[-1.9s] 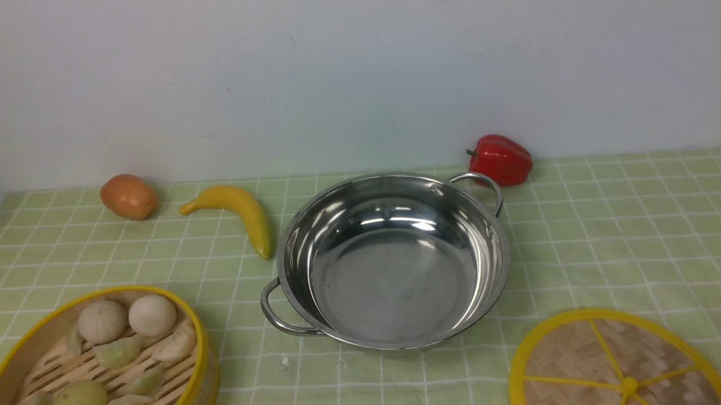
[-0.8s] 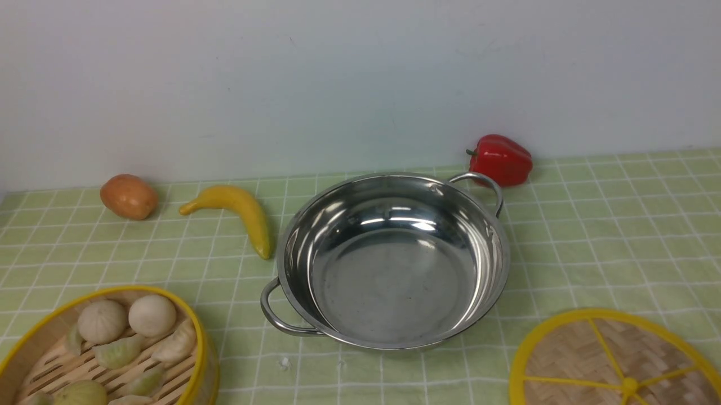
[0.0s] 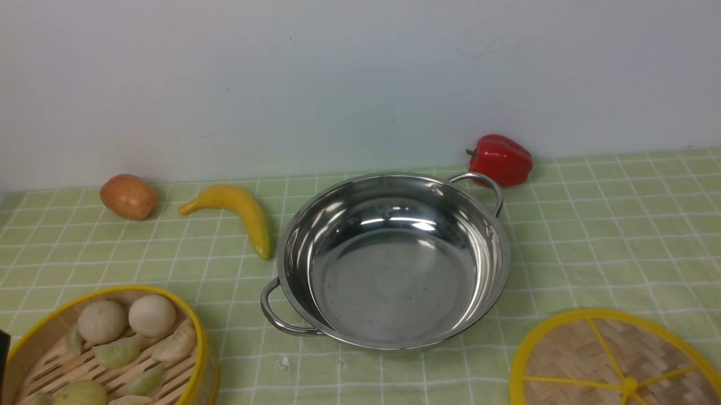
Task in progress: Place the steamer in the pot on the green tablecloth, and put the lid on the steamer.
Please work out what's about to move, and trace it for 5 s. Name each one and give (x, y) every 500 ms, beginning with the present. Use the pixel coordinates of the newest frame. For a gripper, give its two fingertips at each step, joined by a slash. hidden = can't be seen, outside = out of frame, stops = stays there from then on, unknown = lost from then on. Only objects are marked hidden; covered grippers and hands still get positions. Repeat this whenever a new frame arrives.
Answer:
bamboo steamer with dumplings: (101, 370) (101, 370) (101, 370) (101, 370) (101, 370) (106, 362) (128, 321) (182, 281) (284, 242) (370, 227) (379, 242)
robot's left gripper: outside (73, 373)/(100, 385) (150, 383)/(170, 389) (156, 371)/(181, 381) (174, 383)/(202, 394) outside (185, 404)/outside (206, 228)/(210, 230) (327, 229)/(330, 233) (395, 290)/(397, 294) (412, 312)/(413, 316)

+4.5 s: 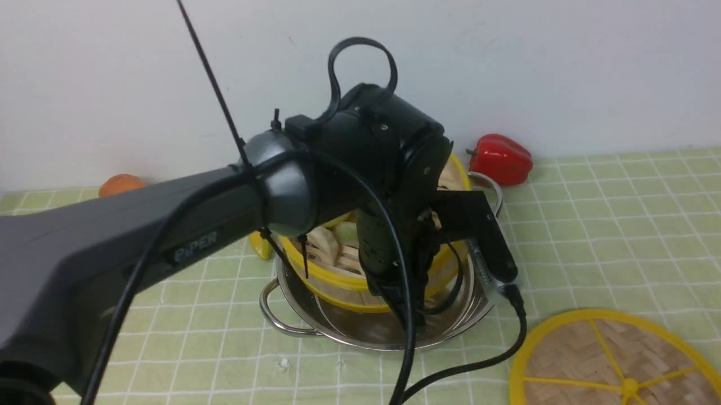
bamboo steamer with dumplings: (370, 227) (379, 242) (388, 256) (395, 264) stops
robot's left gripper: (395, 290)/(397, 294) (412, 312)/(413, 316) (414, 320)/(418, 333) (401, 265)/(418, 313) (338, 94)/(349, 109) outside outside outside outside outside outside

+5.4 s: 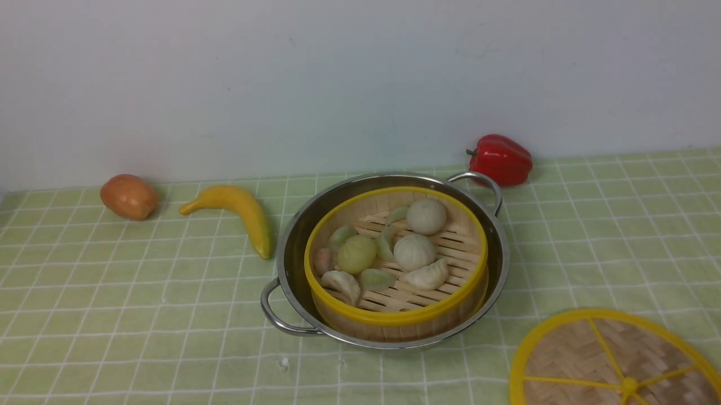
yellow-rimmed woven lid: (626, 392) (626, 392) (626, 392) (626, 392) (626, 392) (626, 392) (626, 392) (626, 392) (626, 392) (630, 388) (572, 302)
robot's right gripper: outside outside outside outside outside outside (650, 386)/(677, 363) (627, 380)/(648, 363) (618, 400)/(638, 385) (634, 394)/(644, 387) (658, 288)/(670, 280)

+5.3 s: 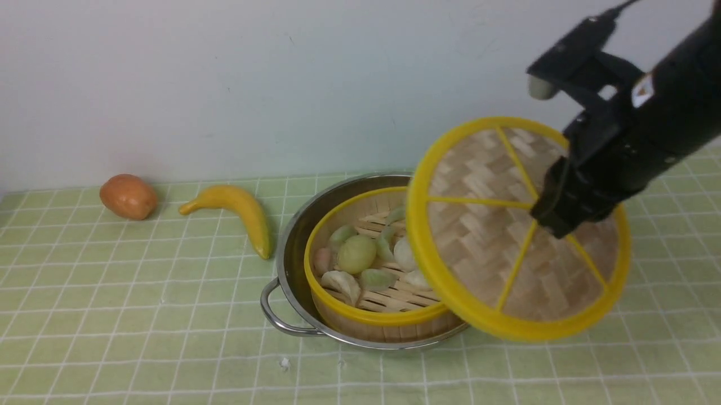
yellow-rimmed woven lid: (519, 227) (436, 226) (396, 228) (395, 234) (394, 240) (391, 246) stops
robot's right gripper: (544, 216)/(554, 207) (413, 205)/(420, 195) (405, 217)/(411, 208) (396, 212)/(403, 203) (391, 225)/(397, 215) (386, 220)/(396, 205) (393, 114)/(430, 69) (405, 12)/outside (511, 147)/(533, 132) outside outside

